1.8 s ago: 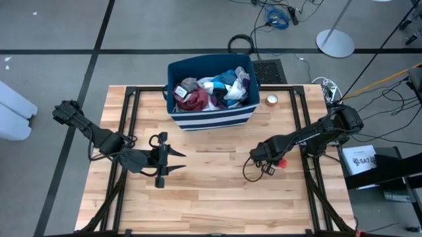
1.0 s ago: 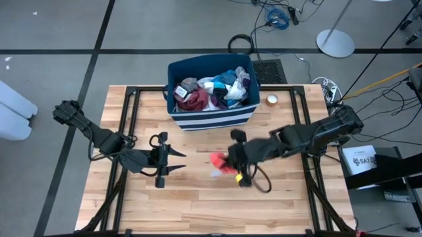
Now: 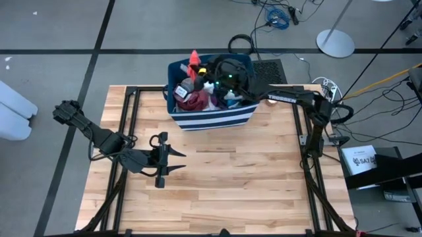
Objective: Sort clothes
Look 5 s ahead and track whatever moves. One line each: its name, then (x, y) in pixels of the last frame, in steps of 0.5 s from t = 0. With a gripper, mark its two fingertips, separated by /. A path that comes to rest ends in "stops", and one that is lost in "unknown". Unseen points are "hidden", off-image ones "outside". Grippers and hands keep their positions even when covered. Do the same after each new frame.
red cloth: (194, 67) (193, 75) (193, 82) stops
robot's left gripper: (187, 155)/(186, 165) (187, 155)/(186, 165) (187, 155)/(186, 165) (187, 155)/(186, 164) (186, 151)/(186, 160) (175, 135)/(176, 144) (156, 121)/(159, 130) (160, 131)/(161, 138) (166, 133)/(167, 140) (170, 134)/(171, 140) (171, 136)/(171, 142)
robot's right gripper: (193, 64)/(193, 64) (190, 70)/(193, 68) (194, 75)/(200, 71) (197, 71)/(203, 65) (203, 87)/(208, 79) (231, 88)/(235, 78) (260, 99)/(264, 89) (256, 124)/(258, 115) (255, 135)/(256, 127) (256, 139)/(255, 132) (260, 134)/(260, 127)

